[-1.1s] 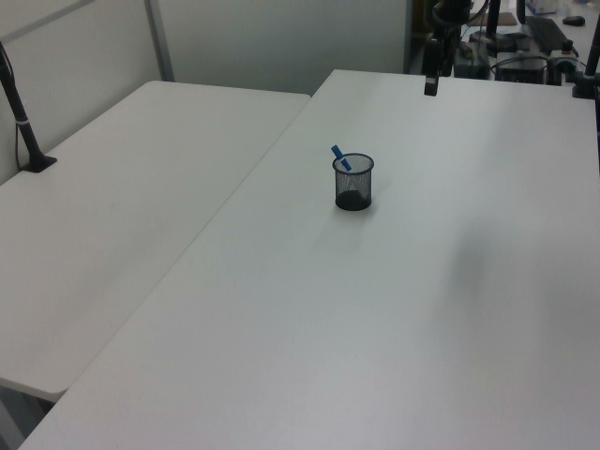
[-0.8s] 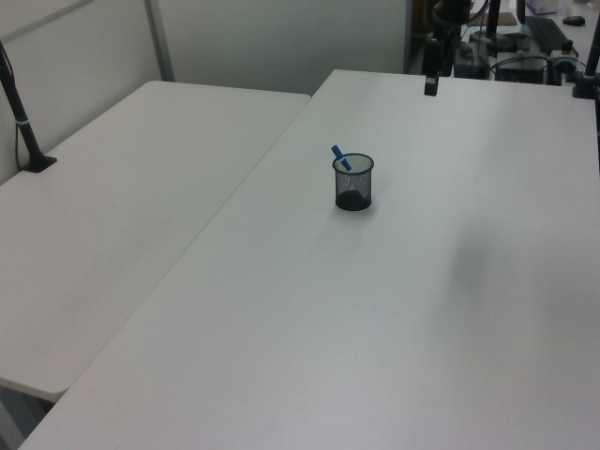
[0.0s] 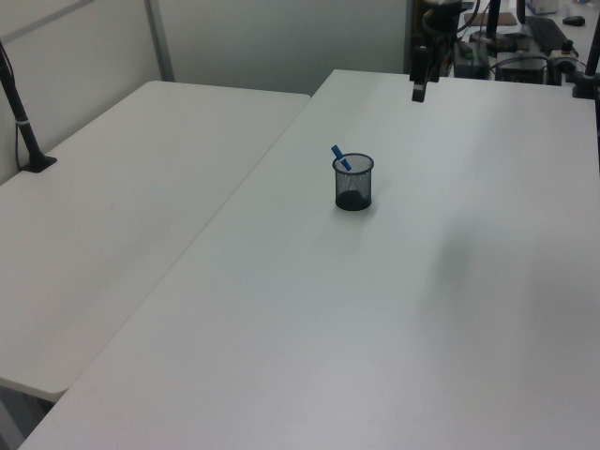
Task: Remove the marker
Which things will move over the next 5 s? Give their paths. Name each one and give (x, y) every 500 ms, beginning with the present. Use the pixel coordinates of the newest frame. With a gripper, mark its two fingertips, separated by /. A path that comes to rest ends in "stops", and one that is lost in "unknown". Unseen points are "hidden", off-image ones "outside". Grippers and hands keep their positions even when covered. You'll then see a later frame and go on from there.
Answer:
blue and white marker: (350, 172) (350, 172) (350, 172) (350, 172) (351, 172) (348, 158) (348, 133) (355, 147) (359, 189) (361, 218) (360, 234)
gripper: (432, 82)/(418, 101) (390, 104)/(375, 123) (357, 126)/(341, 145) (346, 140)/(331, 156) (339, 148)/(332, 155) (332, 139)/(328, 143) (332, 100)/(327, 104) (334, 119)/(330, 123) (334, 169)/(331, 173) (338, 199)/(334, 206) (344, 187)/(329, 213)

